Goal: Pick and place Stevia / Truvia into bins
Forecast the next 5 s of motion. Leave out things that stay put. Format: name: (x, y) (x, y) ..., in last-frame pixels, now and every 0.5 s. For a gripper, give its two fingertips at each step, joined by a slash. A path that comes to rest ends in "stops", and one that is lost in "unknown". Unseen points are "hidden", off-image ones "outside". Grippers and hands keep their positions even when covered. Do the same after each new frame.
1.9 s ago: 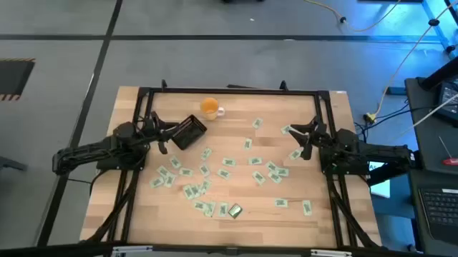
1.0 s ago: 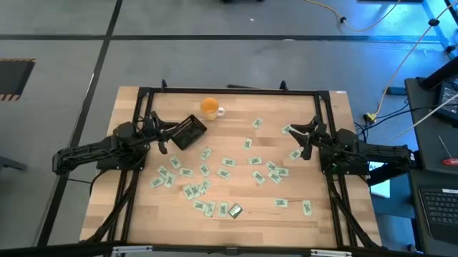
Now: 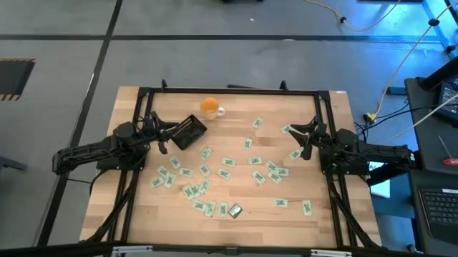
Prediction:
robot's left gripper: (180, 125)/(181, 128) (180, 125)/(181, 128) (180, 125)/(181, 128) (180, 125)/(181, 128) (180, 125)/(181, 128) (180, 125)/(181, 128) (179, 123)/(181, 127) (179, 122)/(181, 128) (183, 122)/(185, 129) (208, 136)/(209, 142) (213, 141)/(213, 148)

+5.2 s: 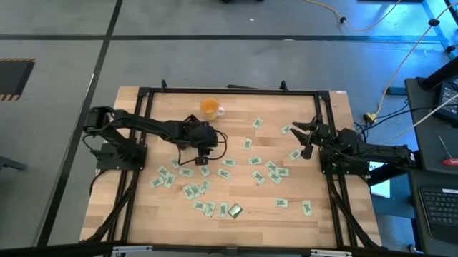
robot's left gripper: (213, 144)/(213, 150) (210, 148)/(210, 154) (210, 150)/(210, 155) (209, 152)/(209, 154) (210, 153)/(210, 153) (216, 151)/(216, 151) (201, 135)/(201, 135) (191, 133)/(191, 133) (192, 132)/(193, 132) (191, 130)/(192, 132) (184, 143)/(186, 145)

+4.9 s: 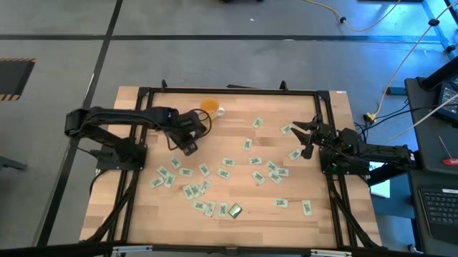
robot's left gripper: (190, 140)/(191, 142) (172, 152)/(173, 154) (171, 158)/(173, 159) (171, 158)/(173, 159) (170, 158)/(172, 160) (173, 162)/(175, 163) (176, 163)/(178, 164) (177, 163)/(177, 163) (180, 148)/(180, 148) (180, 133)/(180, 133) (185, 135)/(185, 135)

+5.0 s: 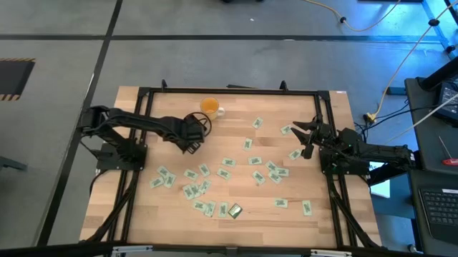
robot's left gripper: (185, 135)/(185, 135) (183, 134)/(185, 136) (181, 149)/(184, 151) (166, 167)/(169, 169) (165, 172)/(168, 173) (165, 172)/(167, 173) (170, 177)/(173, 178) (171, 176)/(173, 177) (176, 174)/(176, 174) (193, 145)/(194, 145) (191, 133)/(191, 133)

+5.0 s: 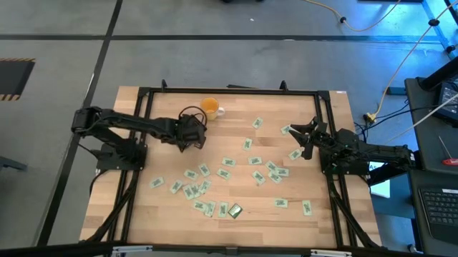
green sweetener packet: (191, 174) (191, 174) (191, 174) hidden hidden hidden hidden hidden hidden (201, 161) hidden
robot's left gripper: (191, 133)/(191, 133) (189, 136)/(189, 136) (189, 136)/(190, 137) (199, 146)/(200, 148) (208, 173)/(209, 175) (198, 176)/(199, 178) (194, 179)/(195, 181) (194, 180)/(194, 180) (200, 175)/(200, 175) (198, 141)/(198, 141) (194, 130)/(194, 130)

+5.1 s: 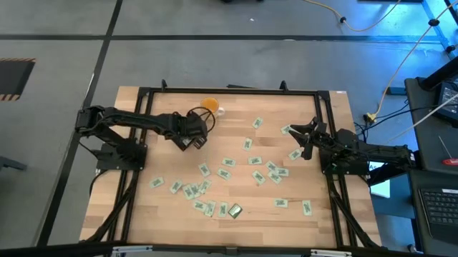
robot's left gripper: (193, 129)/(193, 129) (193, 132)/(193, 132) (194, 134)/(195, 135) (196, 136)/(198, 138) (186, 171)/(187, 174) (165, 178)/(166, 180) (161, 180)/(163, 182) (160, 181)/(162, 182) (161, 181)/(161, 181) (167, 182)/(167, 182) (180, 180)/(180, 180)

